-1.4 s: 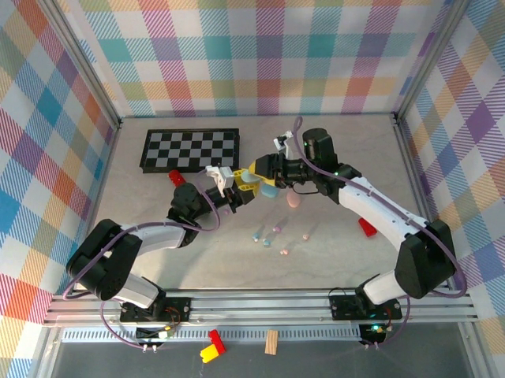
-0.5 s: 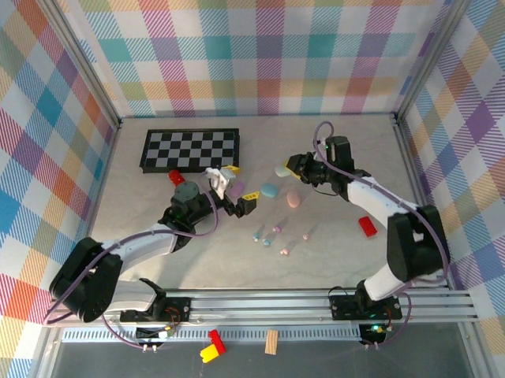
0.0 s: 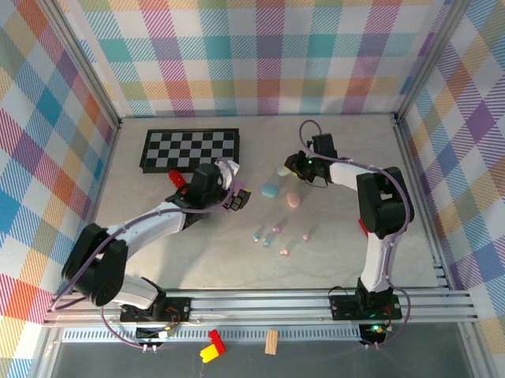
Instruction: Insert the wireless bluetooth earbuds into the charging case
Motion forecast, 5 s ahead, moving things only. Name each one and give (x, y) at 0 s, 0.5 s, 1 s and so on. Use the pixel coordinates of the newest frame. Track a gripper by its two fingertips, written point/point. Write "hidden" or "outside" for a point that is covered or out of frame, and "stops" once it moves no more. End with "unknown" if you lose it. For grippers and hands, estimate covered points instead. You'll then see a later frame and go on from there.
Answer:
purple earbud case: (237, 189) hidden hidden hidden (247, 189) (256, 191) (260, 193) (264, 188) (267, 179) (268, 172) (268, 165)
robot's left gripper: (222, 177)/(246, 191) (227, 182)/(246, 195) (228, 189)/(240, 197) (230, 194)/(237, 198) (247, 192)/(253, 199) (257, 193)/(261, 201) (258, 195)/(261, 204) (254, 188)/(263, 208) (255, 172)/(266, 194) (259, 164)/(269, 188) (267, 161)/(273, 179)
robot's right gripper: (286, 165)/(290, 169) (289, 165)/(302, 174) (297, 159)/(312, 167) (297, 162)/(311, 170) (283, 178)/(293, 186) (267, 190)/(275, 197) (264, 192)/(268, 195) (268, 188)/(270, 191) (274, 178)/(275, 181) (276, 165)/(275, 169) (277, 164)/(276, 168)

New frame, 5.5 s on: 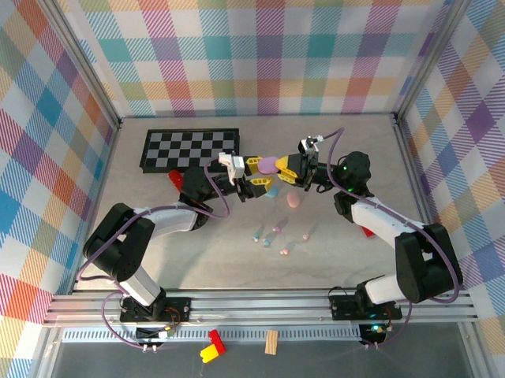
purple earbud case: (268, 165) (268, 166) (269, 167) (267, 180) (266, 189) (264, 190) (264, 189) (256, 183) (249, 179) stops
robot's left gripper: (269, 164)/(273, 178) (270, 164)/(273, 177) (271, 167)/(273, 176) (268, 183)/(270, 192) (266, 191)/(267, 200) (266, 192)/(267, 200) (266, 192)/(267, 201) (256, 186)/(258, 194) (250, 183)/(252, 191) stops
robot's right gripper: (277, 164)/(276, 168) (277, 166)/(276, 169) (278, 164)/(276, 171) (285, 170)/(294, 170) (270, 200)/(283, 176) (269, 195)/(284, 171) (272, 179)/(290, 160) (303, 169)/(322, 166) (283, 218)/(297, 229) (266, 227)/(281, 237) (268, 228)/(280, 236)

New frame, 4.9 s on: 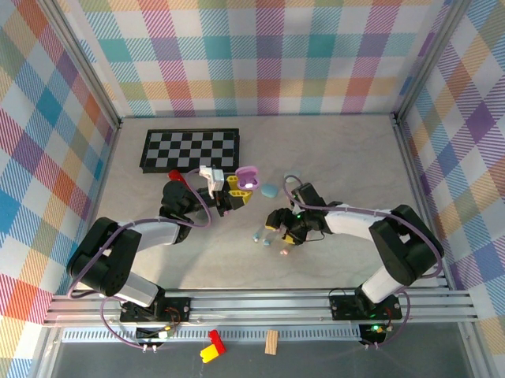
purple earbud case: (247, 178) (247, 178) (246, 177) (245, 176) (241, 174) (226, 166) (219, 161) (218, 161) (218, 161) (218, 161) (227, 166)
purple earbud: (277, 229) (272, 228) (273, 227) (273, 227) (272, 224) (272, 224) hidden hidden hidden hidden (281, 208)
robot's left gripper: (249, 182)/(251, 190) (249, 182)/(251, 190) (248, 182)/(250, 190) (247, 181)/(249, 189) (243, 179)/(245, 186) (228, 172)/(232, 178) (220, 167)/(224, 172) (219, 166)/(224, 171) (219, 166)/(224, 171) (219, 166)/(224, 171) (226, 169)/(230, 175)
robot's right gripper: (267, 227)/(281, 237) (267, 219)/(276, 225) (267, 215)/(276, 222) (268, 218)/(277, 224) (264, 213)/(272, 218) (265, 214)/(280, 212) (268, 225)/(278, 216) (267, 224)/(274, 216) (269, 227)/(275, 220) (271, 224)/(274, 222) (277, 205)/(281, 205)

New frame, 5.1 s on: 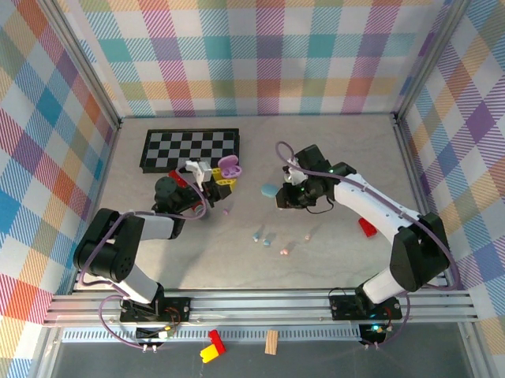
purple earbud case: (230, 167) (245, 177) (252, 187) (253, 188) (248, 180) (241, 170) (234, 161) (210, 151) (195, 145) stops
purple earbud: (281, 208) (268, 198) (258, 190) (258, 192) (253, 184) (246, 173) (240, 164) (216, 153) (202, 147) stops
robot's left gripper: (232, 173)/(236, 179) (247, 182)/(250, 190) (254, 191)/(256, 199) (255, 192)/(257, 200) (256, 191)/(257, 199) (255, 187)/(257, 194) (235, 164)/(239, 171) (207, 144)/(212, 150) (196, 150)/(202, 157) stops
robot's right gripper: (277, 205)/(281, 205) (266, 194)/(269, 194) (259, 185)/(262, 184) (258, 188)/(261, 187) (258, 188)/(262, 187) (262, 187)/(272, 185) (272, 187)/(284, 188) (237, 207)/(248, 208) (212, 199)/(222, 199) (212, 208)/(222, 207) (221, 217)/(230, 217)

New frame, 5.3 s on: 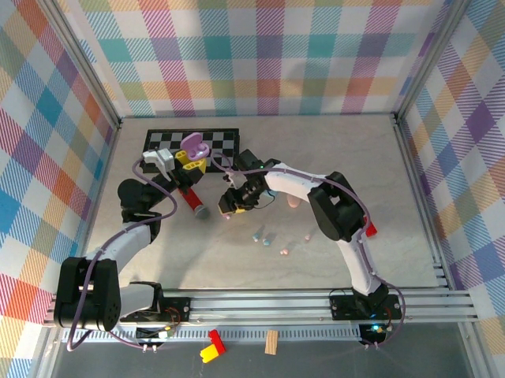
purple earbud case: (195, 146) (195, 147) (195, 147) (195, 147) (195, 147) (200, 150) (220, 162) (239, 173) (249, 178) stops
purple earbud: (202, 148) (202, 148) (202, 149) (202, 149) (202, 149) (207, 152) (226, 164) (245, 176) (254, 180) (254, 179) hidden
purple earbud: (226, 217) (226, 217) (226, 217) (226, 218) (229, 218) (235, 213) (240, 200) (245, 187) (248, 180) (247, 180) hidden
robot's left gripper: (198, 151)/(204, 158) (198, 152)/(204, 158) (199, 151)/(204, 158) (199, 151)/(204, 158) (199, 152)/(204, 158) (198, 152)/(203, 158) (217, 162)/(224, 168) (243, 180)/(250, 186) (249, 179)/(256, 185) stops
robot's right gripper: (222, 213)/(231, 212) (215, 209)/(223, 208) (217, 214)/(225, 212) (220, 217)/(226, 216) (222, 217)/(226, 216) (233, 209)/(238, 209) (254, 178)/(258, 178) (249, 172)/(253, 171) (247, 169)/(252, 168) (246, 172)/(250, 170) (244, 173)/(249, 172)

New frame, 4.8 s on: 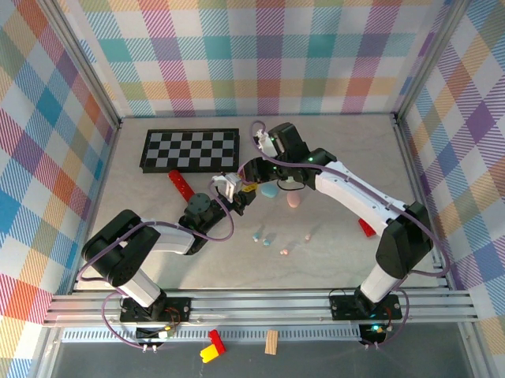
purple earbud case: (249, 175) (249, 175) (251, 177) (253, 180) (254, 178) (253, 177) (252, 178) (254, 183) (233, 195) (230, 197) (230, 199)
robot's left gripper: (250, 177)/(256, 183) (250, 177)/(257, 182) (252, 177)/(258, 183) (254, 182)/(260, 188) (252, 180)/(259, 186) (254, 176)/(260, 182) (253, 175)/(260, 183) (233, 187)/(253, 206) (208, 195)/(231, 212) (205, 197)/(228, 211) (203, 195)/(226, 207)
robot's right gripper: (245, 173)/(249, 172) (243, 172)/(250, 171) (247, 165)/(252, 164) (244, 164)/(250, 164) (255, 172)/(265, 171) (254, 174)/(262, 181) (254, 173)/(256, 176) (257, 180)/(261, 182) (232, 191)/(236, 192) (227, 193)/(239, 194) (257, 184)/(273, 173)

